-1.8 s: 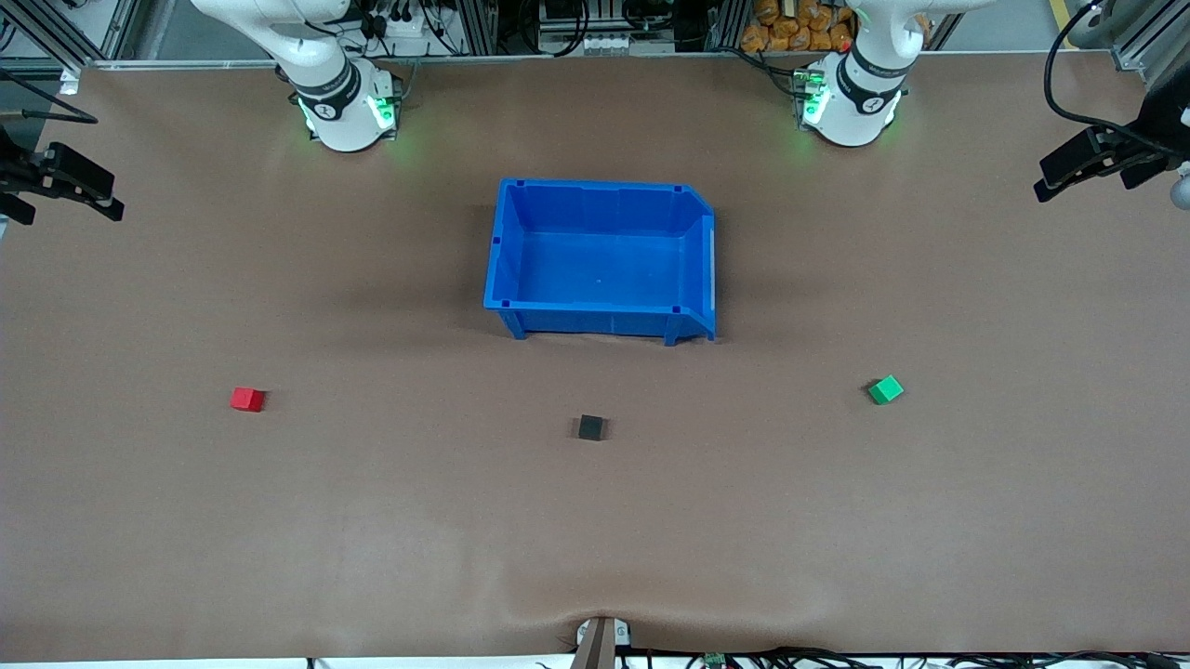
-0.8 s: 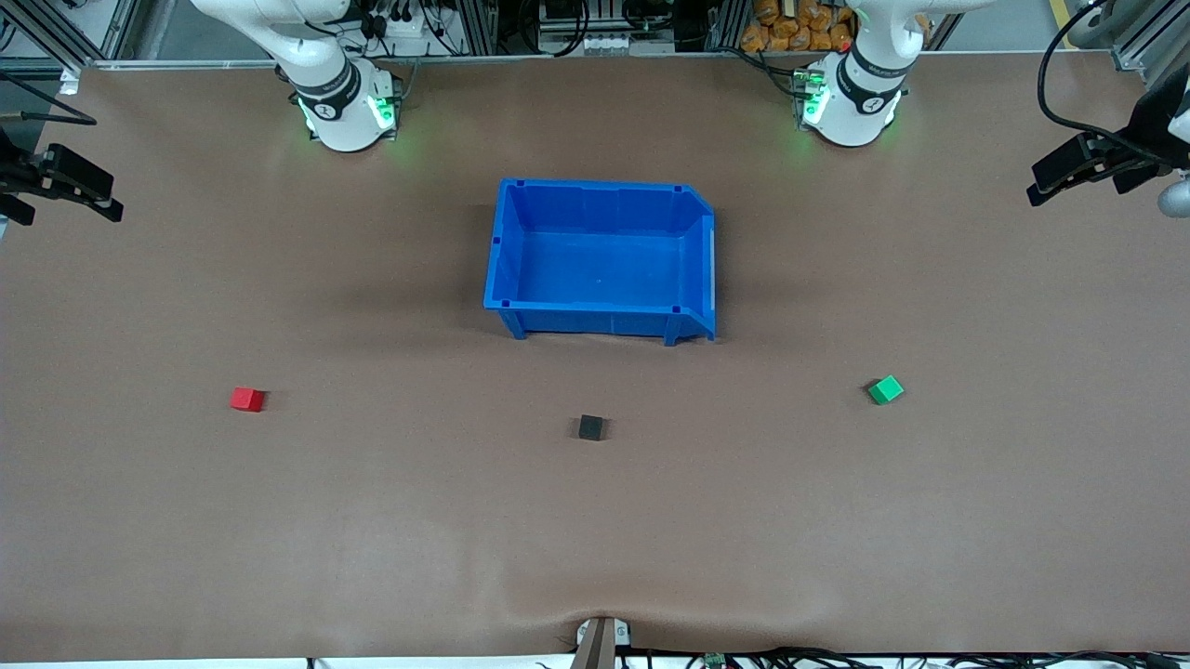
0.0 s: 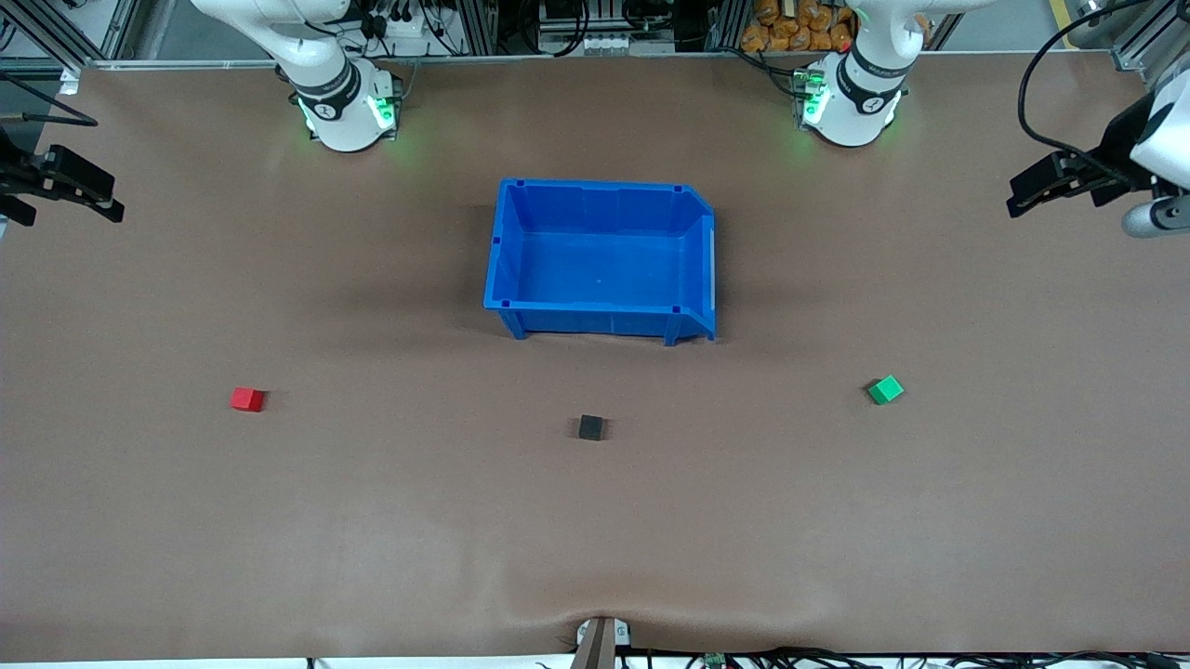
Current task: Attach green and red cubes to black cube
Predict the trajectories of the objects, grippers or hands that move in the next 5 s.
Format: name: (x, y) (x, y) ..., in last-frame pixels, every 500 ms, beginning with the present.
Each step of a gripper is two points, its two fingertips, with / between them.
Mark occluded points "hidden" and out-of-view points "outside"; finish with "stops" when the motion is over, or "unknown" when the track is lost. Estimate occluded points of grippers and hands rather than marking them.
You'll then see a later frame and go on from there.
left gripper: (121, 219)/(123, 206) (123, 223)/(125, 210) (121, 234)/(123, 221) (130, 247)/(132, 234) (130, 251)/(132, 236) (132, 253)/(134, 238) (134, 255)/(136, 240) (138, 263)/(140, 249) (143, 271)/(145, 258) (149, 281)/(151, 268) (157, 291)/(158, 278)
right gripper: (1011, 216)/(1008, 201) (976, 266)/(973, 251) (945, 309)/(940, 293) (916, 357)/(910, 342) (900, 377)/(893, 363) (892, 390)/(885, 375) (885, 403)/(878, 386) (885, 406)/(884, 386) (885, 409)/(890, 385) (879, 415)/(887, 388) (869, 422)/(876, 395)

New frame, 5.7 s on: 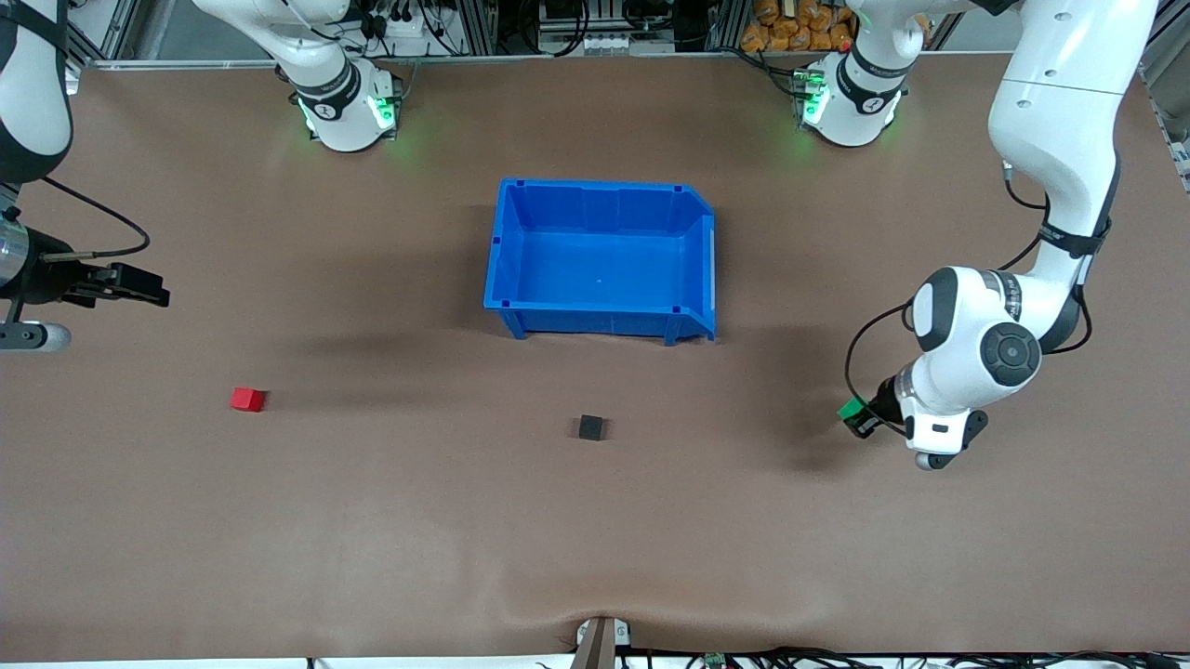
green cube: (852, 413) (797, 427) (743, 441) (695, 446) (653, 442) (631, 437) (620, 433) (615, 433) (614, 431) (615, 428) (614, 421)
left gripper: (167, 305)/(167, 292) (173, 315)/(173, 302) (180, 325)/(180, 313) (187, 335)/(187, 323) (195, 344)/(195, 333) (199, 350)/(199, 339) (201, 354)/(201, 343) (202, 359)/(202, 348) (206, 365)/(206, 353) (211, 371)/(211, 359) (213, 378)/(213, 367)
right gripper: (855, 431)/(863, 403) (800, 446)/(809, 416) (745, 460)/(754, 429) (698, 464)/(706, 433) (656, 459)/(662, 429) (634, 454)/(639, 424) (624, 450)/(627, 420) (620, 450)/(624, 420) (619, 448)/(622, 418) (619, 445)/(621, 415) (619, 439)/(620, 406)

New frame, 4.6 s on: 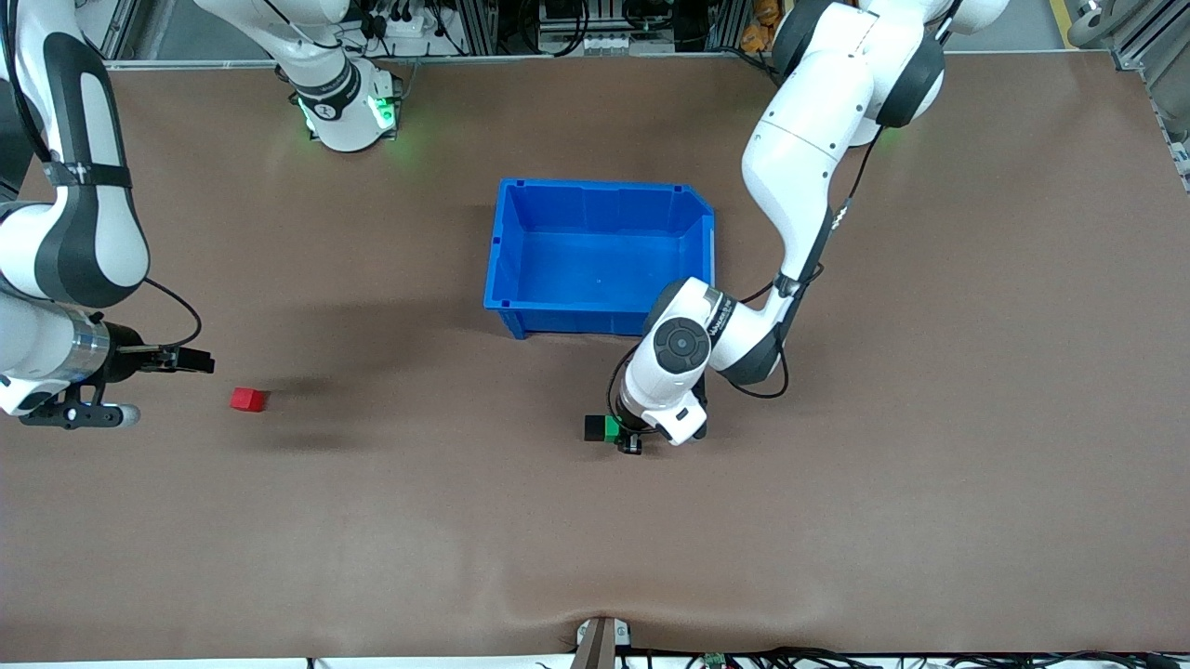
left gripper: (212, 372)/(212, 361) (214, 380)/(214, 369) (217, 383)/(217, 371) (220, 387)/(220, 376) (223, 391)/(223, 380) (230, 395)/(230, 384) (238, 401)/(238, 390) (243, 405)/(243, 393) (247, 409)/(247, 396) (255, 411)/(255, 398) (262, 411)/(262, 399)
right gripper: (619, 444)/(621, 414) (619, 438)/(619, 405) (621, 446)/(619, 400) (688, 434)/(692, 407) (767, 419)/(777, 417) (844, 392)/(858, 398) (933, 358)/(948, 370) (999, 313)/(1009, 326) (1015, 265)/(1020, 278) (1008, 192)/(1014, 205) (999, 179)/(1004, 192)

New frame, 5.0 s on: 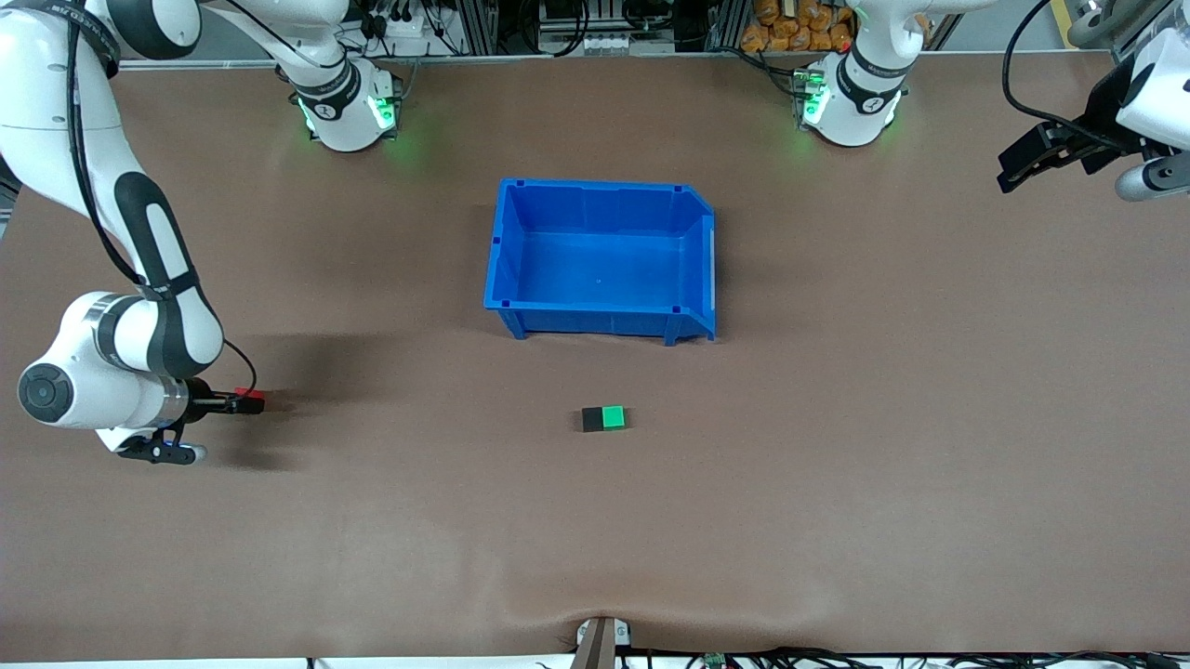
red cube: (249, 400) (247, 400) (247, 400) (245, 398) (255, 395) (267, 395) (283, 396) (299, 396) (315, 398) (334, 402) (347, 403)
left gripper: (262, 411)/(262, 400) (264, 416)/(262, 403) (262, 418)/(258, 403) (259, 416)/(255, 401) (263, 414)/(255, 396) (273, 413)/(260, 392) (289, 414)/(274, 392) (304, 415)/(288, 393) (320, 416)/(302, 394) (338, 418)/(323, 394) (349, 420)/(336, 394)
right gripper: (999, 178)/(1004, 191) (982, 182)/(987, 195) (978, 195)/(984, 208) (985, 195)/(989, 210) stops

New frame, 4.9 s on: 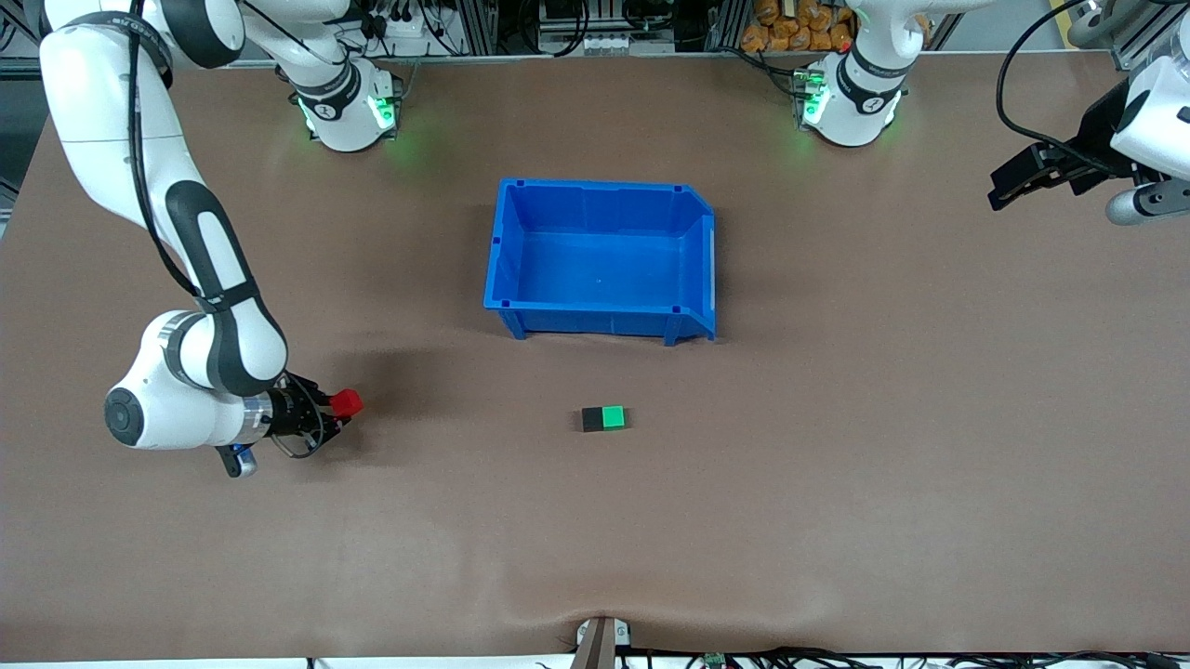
red cube: (346, 403) (359, 405) (372, 405) (389, 408) (401, 410) (416, 413) (433, 416) (452, 419) (472, 422) (493, 423) (509, 425)
left gripper: (348, 420)/(335, 394) (361, 420)/(350, 396) (372, 420)/(361, 394) (388, 423)/(378, 397) (399, 425)/(391, 399) (413, 428)/(407, 401) (430, 431)/(425, 403) (447, 434)/(444, 406) (467, 437)/(465, 409) (487, 438)/(487, 410) (503, 440)/(503, 412)

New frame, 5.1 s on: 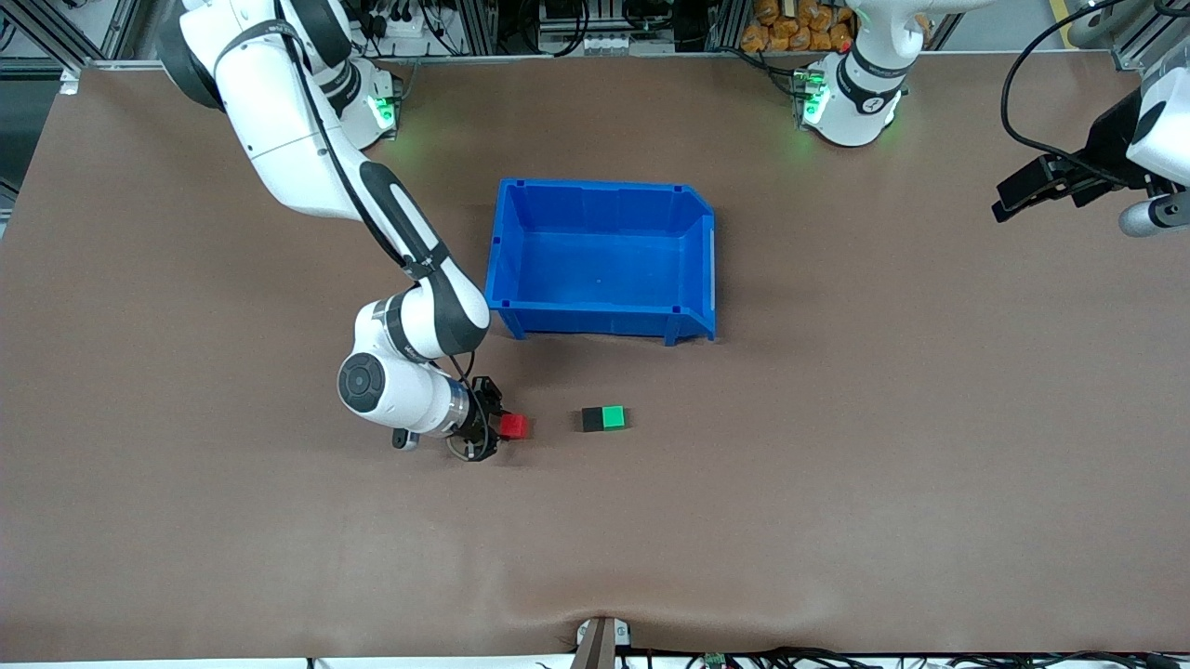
red cube: (511, 426) (530, 426) (546, 424) (555, 424) (561, 424) (568, 425) stops
left gripper: (506, 440)/(506, 413) (524, 440)/(524, 413) (540, 439)/(540, 411) (549, 439)/(549, 411) (555, 439)/(555, 411) (561, 440)/(561, 411) (562, 445)/(565, 405) (557, 454)/(564, 401) (549, 463)/(557, 409) (543, 468)/(550, 414) (538, 468)/(546, 413)

